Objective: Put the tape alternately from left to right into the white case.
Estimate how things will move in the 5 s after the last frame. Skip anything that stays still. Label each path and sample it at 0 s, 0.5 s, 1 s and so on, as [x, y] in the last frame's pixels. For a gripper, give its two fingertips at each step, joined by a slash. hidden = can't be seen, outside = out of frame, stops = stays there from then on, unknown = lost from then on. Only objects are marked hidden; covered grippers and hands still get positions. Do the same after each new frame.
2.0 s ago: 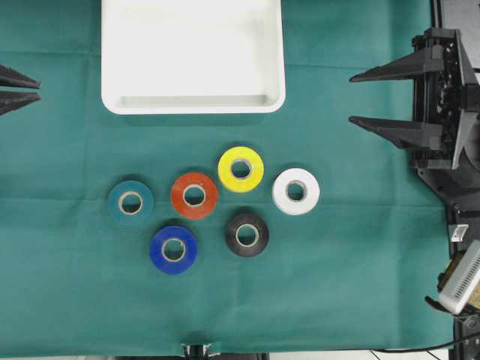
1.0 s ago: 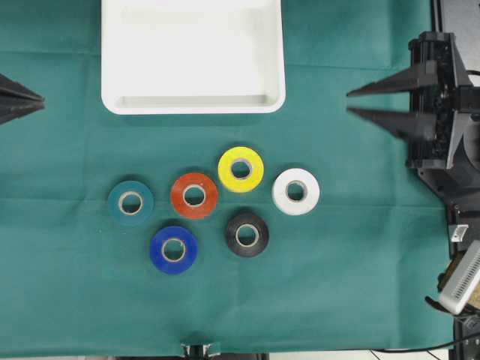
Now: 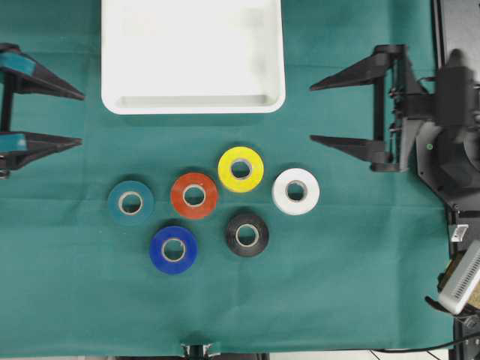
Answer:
robot's left gripper: [84, 92]/[80, 148] [107, 102]/[105, 155] [121, 111]/[121, 161] [122, 118]/[123, 166] stops
robot's right gripper: [314, 142]/[313, 88] [282, 146]/[282, 94] [255, 152]/[255, 103] [247, 156]/[247, 111] [247, 157]/[247, 111] [243, 159]/[245, 114] [223, 183]/[222, 138] [208, 188]/[207, 143] [198, 190]/[199, 148] [193, 193]/[196, 152] [192, 194]/[194, 154]

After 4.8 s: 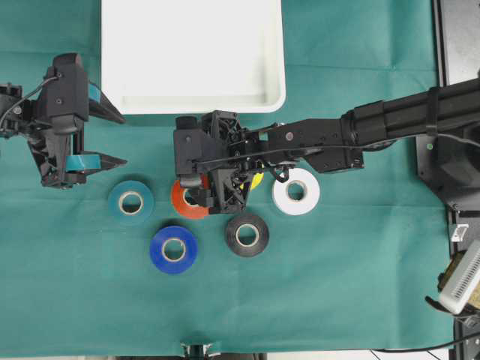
red tape roll: [194, 195] [195, 193] [195, 192] [193, 191] [195, 168] [208, 115] [221, 62] [234, 28] [238, 21] stops
robot's right gripper: [191, 194]/[194, 153] [192, 183]/[193, 168] [194, 182]/[194, 176] [188, 178]/[188, 173] [190, 172]/[190, 166] [205, 121]/[206, 115] [220, 55]/[222, 50] [240, 11]/[242, 6] [244, 6]/[246, 1] [238, 17]/outside [236, 21]/outside

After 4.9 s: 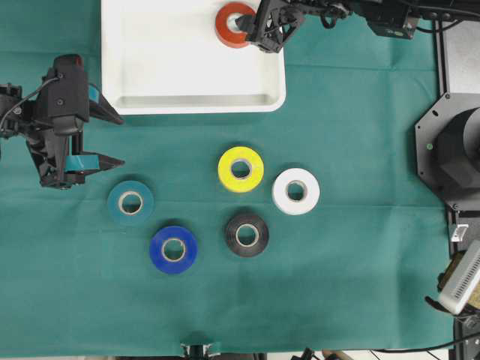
robot's left gripper: [122, 119]/[123, 166] [122, 119]/[123, 166] [122, 119]/[122, 166] [122, 119]/[122, 167] [120, 123]/[120, 171] [118, 152]/[115, 199] [128, 158]/[127, 203] [132, 162]/[133, 205] [134, 166]/[134, 201] [133, 179]/[133, 190] [126, 181]/[126, 193]
robot's right gripper: [236, 21]/outside [233, 33]/outside [231, 87]/[241, 44] [241, 121]/[245, 77] stops

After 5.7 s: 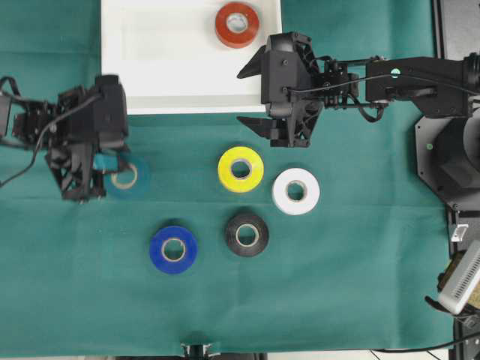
teal tape roll: [125, 175] [137, 106] [141, 81] [142, 77] [143, 79] [144, 74] stops
robot's left gripper: [129, 154]/[129, 167] [136, 87]/[140, 98] [142, 59]/[145, 71] [142, 54]/[145, 66] [140, 47]/[147, 74] [138, 37]/[149, 84] [135, 42]/[146, 89] [129, 83]/[131, 133] [123, 113]/[119, 164] stops
robot's right gripper: [239, 121]/[244, 77] [239, 121]/[244, 77] [239, 122]/[244, 78] [239, 122]/[244, 78] [239, 122]/[244, 78] [239, 122]/[244, 78] [239, 122]/[244, 78] [240, 122]/[245, 79] [242, 125]/[246, 81] [242, 125]/[246, 82] [242, 154]/[241, 110]

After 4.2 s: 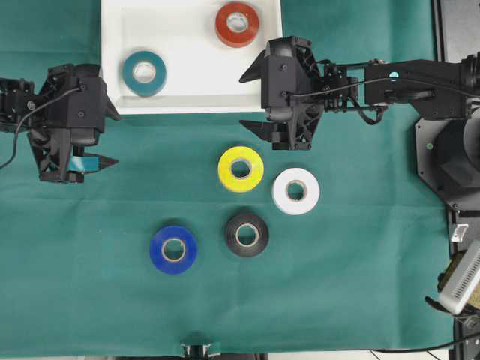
robot's right gripper: [242, 125]/[246, 82] [242, 131]/[245, 87] [244, 174]/[240, 129] [254, 214]/[246, 170] [258, 221]/[248, 177] [248, 232]/[237, 190] [247, 241]/[236, 200] [248, 240]/[236, 201] [243, 230]/[238, 212] [239, 225]/[238, 220] [237, 225]/[235, 220]

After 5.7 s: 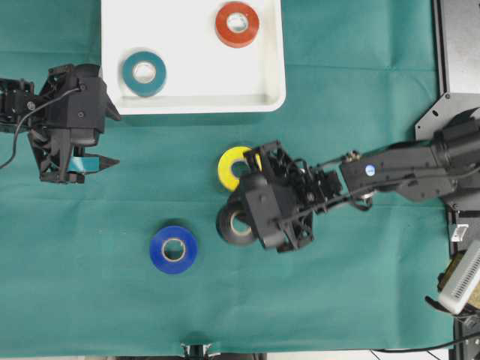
black tape roll: [239, 223] [224, 169] [208, 111] [198, 70] [196, 39] [197, 27] [196, 28] [187, 23] stops
robot's right gripper: [237, 215]/[235, 210] [222, 154]/[222, 149] [209, 97]/[209, 92] [199, 56]/[200, 51] [198, 23]/[199, 18] [199, 13]/[201, 9] [199, 13]/[201, 9] [195, 33]/outside [196, 33]/outside [204, 58]/[214, 15] [231, 117]/[233, 71]

